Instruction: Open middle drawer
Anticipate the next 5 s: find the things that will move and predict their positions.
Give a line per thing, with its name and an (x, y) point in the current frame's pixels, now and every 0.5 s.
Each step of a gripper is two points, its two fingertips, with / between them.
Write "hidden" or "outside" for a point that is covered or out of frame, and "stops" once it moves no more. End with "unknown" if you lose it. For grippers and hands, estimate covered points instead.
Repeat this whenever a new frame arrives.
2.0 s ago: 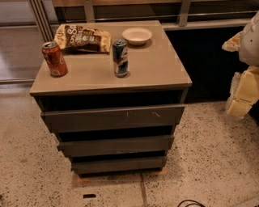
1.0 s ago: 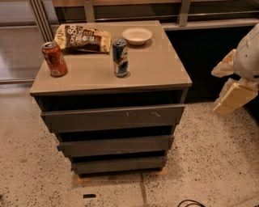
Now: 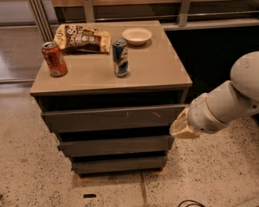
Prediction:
robot gripper: (170, 131)/(171, 134) (168, 134)/(168, 138) (159, 145)/(159, 149) (153, 153)/(153, 156) (153, 152)/(153, 156) (153, 151)/(153, 158) (155, 135)/(153, 171) (157, 128)/(155, 174) (158, 129)/(155, 174) (156, 129)/(154, 171) (153, 129)/(153, 169)

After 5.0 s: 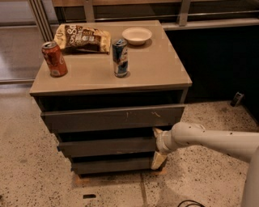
robot gripper: (153, 129)/(153, 169) (152, 129)/(151, 168) (151, 129)/(150, 167) (149, 129)/(149, 166) (148, 130)/(149, 166) (147, 131)/(148, 166) (148, 132)/(149, 167) (148, 133)/(149, 169) (149, 137)/(151, 173) (150, 141)/(152, 176) (150, 144)/(155, 180)

